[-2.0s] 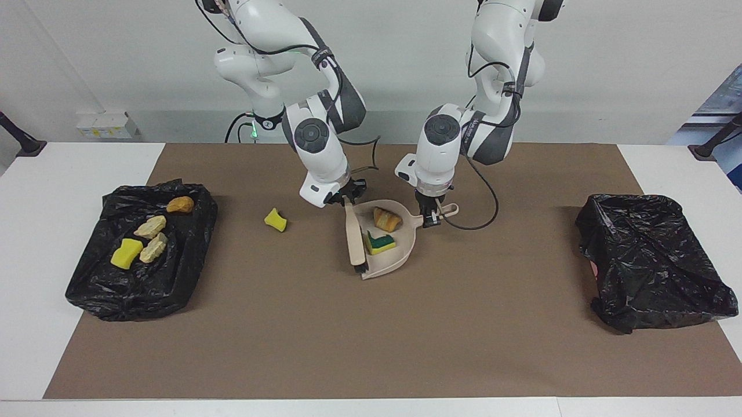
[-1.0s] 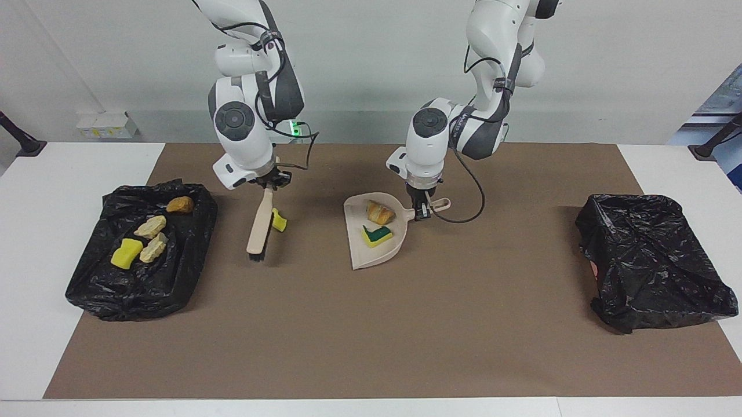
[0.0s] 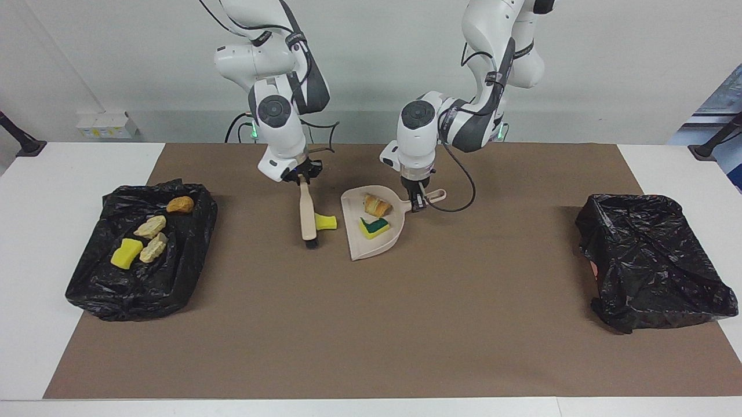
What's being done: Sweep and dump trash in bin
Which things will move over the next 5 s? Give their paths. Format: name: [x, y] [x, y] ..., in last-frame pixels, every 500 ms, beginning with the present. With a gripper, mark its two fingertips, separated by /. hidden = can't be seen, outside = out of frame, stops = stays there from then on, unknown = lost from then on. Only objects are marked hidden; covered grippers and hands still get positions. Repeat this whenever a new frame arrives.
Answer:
beige hand brush: [307, 212] [346, 214] [332, 210] [333, 207] [357, 199] [367, 191] [365, 188] [366, 182] [385, 173] [393, 175] [393, 175]
beige dustpan: [377, 220] [380, 220] [391, 225] [394, 226] [394, 226] [394, 226] [402, 228] [429, 234] [496, 238] [572, 235] [649, 226]
small yellow sponge piece: [326, 222] [363, 221] [350, 218] [351, 218] [373, 209] [379, 206] [383, 210] [405, 215] [465, 218] [538, 213] [611, 204]
green and yellow sponge: [374, 227] [389, 226] [397, 229] [400, 231] [400, 231] [400, 231] [408, 233] [435, 238] [501, 240] [578, 236] [654, 230]
golden croissant piece: [377, 205] [379, 205] [390, 210] [393, 211] [394, 211] [394, 212] [402, 214] [426, 218] [489, 220] [563, 217] [637, 210]
robot's left gripper: [412, 204]/[415, 212] [416, 203]/[419, 211] [426, 208]/[430, 216] [430, 209]/[433, 218] [430, 209]/[433, 218] [430, 210]/[433, 218] [433, 211]/[437, 220] [461, 219]/[464, 228] [539, 214]/[546, 223] [620, 204]/[629, 214] [695, 201]/[705, 211]
robot's right gripper: [300, 184]/[308, 183] [340, 186]/[348, 185] [323, 180]/[331, 178] [323, 179]/[331, 177] [348, 171]/[356, 168] [354, 160]/[362, 157] [358, 158]/[366, 155] [352, 153]/[360, 152] [380, 146]/[387, 146] [385, 156]/[394, 156] [374, 151]/[402, 151]

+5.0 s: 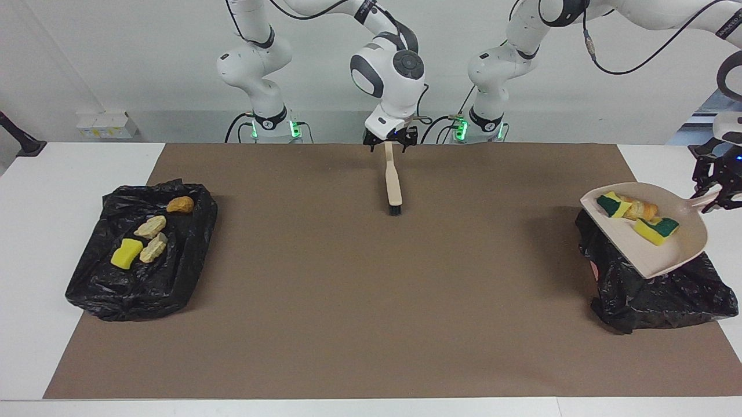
beige dustpan: [652, 226] [688, 230] [695, 241] [702, 241] [710, 235] [709, 232] [697, 236] [649, 249] [563, 272] [519, 287] [477, 294]
small yellow sponge piece: [613, 204] [648, 209] [649, 221] [632, 229] [626, 229] stops
green and yellow sponge: [656, 229] [696, 232] [700, 245] [699, 248] [700, 247] [680, 253] [658, 266] [648, 273] stops
golden croissant piece: [639, 210] [676, 212] [677, 225] [659, 233] [656, 242] [656, 247] hidden hidden [656, 247] stops
robot's left gripper: [696, 201]/[707, 211] outside outside outside outside outside outside [699, 204]/[711, 213] [588, 234]/[599, 242] [497, 247]/[509, 251] [444, 250]/[455, 251]
robot's right gripper: [374, 151]/[402, 151] [337, 146]/[371, 145] [259, 154]/[297, 147] [192, 151]/[233, 147] [164, 147]/[205, 148] stops

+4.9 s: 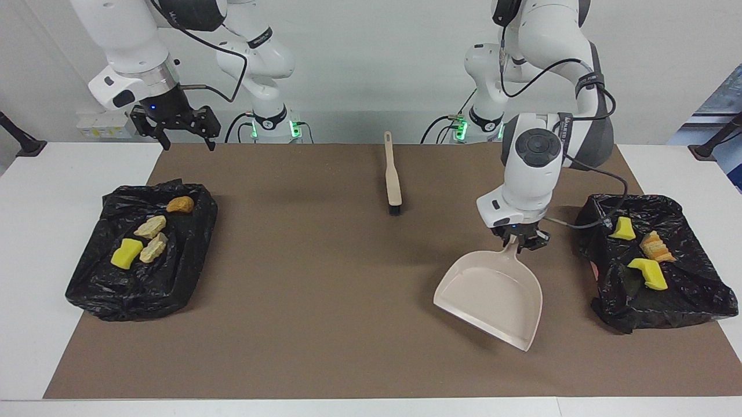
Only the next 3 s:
beige dustpan: [492, 293] [447, 293] [422, 291] [412, 292] stops
robot's left gripper: [455, 250]/[467, 251] [420, 246]/[432, 247] [404, 253]/[415, 253] [396, 253]/[423, 253] [446, 250]/[482, 252] [529, 191]/[571, 195] [550, 142]/[593, 146]

